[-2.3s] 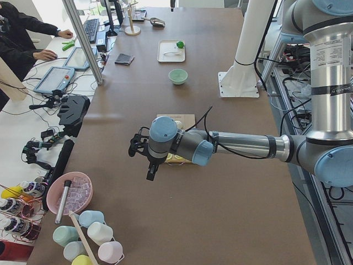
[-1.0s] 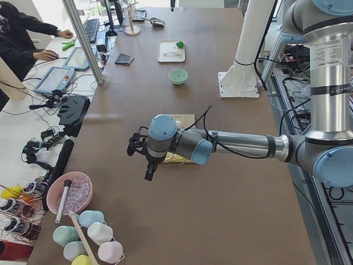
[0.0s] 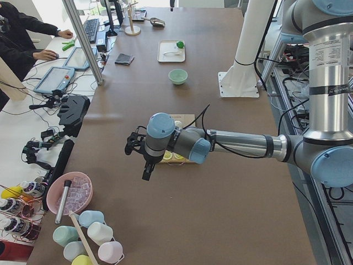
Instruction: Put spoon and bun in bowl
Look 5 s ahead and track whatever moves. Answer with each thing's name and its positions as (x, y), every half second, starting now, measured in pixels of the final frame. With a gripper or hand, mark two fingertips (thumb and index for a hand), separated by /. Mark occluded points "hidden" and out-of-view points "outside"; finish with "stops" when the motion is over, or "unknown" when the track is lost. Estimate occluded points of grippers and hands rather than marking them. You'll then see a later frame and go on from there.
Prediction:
robot's left gripper: (146, 177)/(153, 159) (146, 177)/(153, 159) (145, 173)/(152, 156) (137, 153)/(147, 140) (138, 129)/(145, 116) (137, 129)/(145, 117) (144, 126)/(150, 114) (160, 122)/(166, 111) (168, 124)/(175, 114) (170, 125)/(176, 115) (171, 126)/(178, 116)
robot's right gripper: (172, 13)/(174, 9) (172, 13)/(173, 9) (171, 13)/(172, 9) (169, 15)/(168, 12) (166, 19)/(165, 15) (166, 20)/(166, 16) (166, 20)/(166, 16) (165, 20)/(165, 16) (165, 20)/(164, 17) (164, 22)/(163, 18) (164, 23)/(163, 20)

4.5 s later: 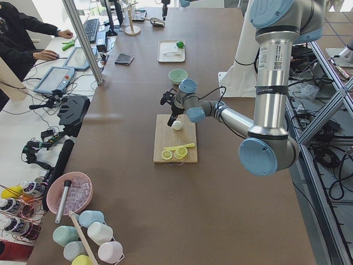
white bun: (177, 125) (177, 125) (177, 125) (177, 125) (177, 124) (174, 115) (166, 97) (167, 79) (170, 69) (172, 70) (175, 71)
hand (person's right) on the left: (55, 54)/(59, 56) (55, 54)/(59, 56) (55, 54)/(58, 56) (55, 54)/(58, 56) (55, 54)/(58, 56) (54, 54)/(58, 56) (54, 54)/(58, 56) (52, 54)/(56, 52) (50, 50)/(53, 46) (47, 41)/(50, 37) (44, 32)/(47, 28)
hand (person's left) on the right: (70, 38)/(73, 35) (71, 37)/(74, 34) (71, 37)/(75, 33) (71, 37)/(75, 32) (70, 37)/(75, 32) (70, 37)/(75, 32) (71, 37)/(75, 33) (70, 37)/(74, 34) (65, 39)/(69, 37) (56, 42)/(57, 43) (47, 46)/(46, 49)
robot's left gripper: (170, 125)/(176, 115) (171, 126)/(178, 116) (171, 127)/(178, 117) (173, 128)/(178, 119) (174, 126)/(178, 121) (174, 119)/(176, 118) (164, 97)/(166, 96) (164, 75)/(165, 74) (170, 68)/(171, 67) (175, 71)/(176, 70) (174, 72)/(175, 69)
robot's right gripper: (164, 22)/(163, 19) (164, 23)/(163, 20) (164, 23)/(163, 20) (164, 24)/(163, 21) (163, 24)/(163, 21) (163, 24)/(162, 21) (162, 27)/(162, 24) (161, 30)/(161, 26) (159, 32)/(160, 29) (159, 34)/(160, 30) (160, 37)/(161, 34)

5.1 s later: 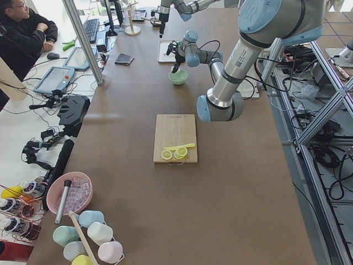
white bun: (175, 71) (176, 75) (177, 78) (177, 78) (177, 78) (177, 78) (177, 78) (177, 78) hidden hidden hidden
hand (person's right) on the left: (44, 30)/(47, 27) (45, 30)/(49, 28) (46, 30)/(51, 30) outside outside (56, 28)/(58, 25) (55, 28)/(58, 26) (55, 29)/(58, 27) (50, 31)/(53, 29) (43, 34)/(47, 32) (43, 33)/(47, 33)
hand (person's left) on the right: (46, 46)/(45, 50) outside outside outside (40, 52)/(37, 55) (40, 52)/(37, 55) (40, 52)/(38, 55) (40, 52)/(38, 55) (39, 54)/(37, 57) (38, 58)/(35, 61) (38, 57)/(36, 60)
robot's left gripper: (173, 73)/(175, 68) (164, 72)/(168, 63) (158, 71)/(161, 62) (156, 71)/(160, 62) (155, 72)/(160, 63) (155, 71)/(159, 63) (155, 72)/(159, 63) (154, 71)/(158, 62) (146, 76)/(151, 68) (133, 88)/(142, 79) (130, 92)/(139, 83)
robot's right gripper: (160, 38)/(162, 35) (165, 47)/(167, 43) (169, 53)/(171, 48) (171, 55)/(172, 50) (170, 55)/(172, 51) (170, 56)/(171, 52) (170, 56)/(170, 53) (168, 54)/(168, 53) (162, 51)/(162, 50) (160, 56)/(160, 55) (164, 68)/(164, 67)

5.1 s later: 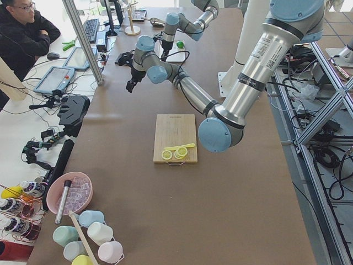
robot's left gripper: (130, 92)/(139, 83) (130, 93)/(139, 83) (130, 93)/(138, 83) (128, 93)/(137, 83) (123, 101)/(133, 92) (118, 115)/(129, 105) (117, 130)/(128, 119) (125, 150)/(133, 137) (147, 177)/(153, 159) (154, 185)/(158, 166) (154, 186)/(157, 166)
robot's right gripper: (165, 69)/(165, 68) (168, 71)/(169, 70) (170, 70)/(171, 68) (169, 63)/(172, 58) (159, 47)/(162, 41) (154, 31)/(154, 25) (156, 26)/(156, 20) (164, 15)/(163, 10) (179, 12)/(177, 7) stops

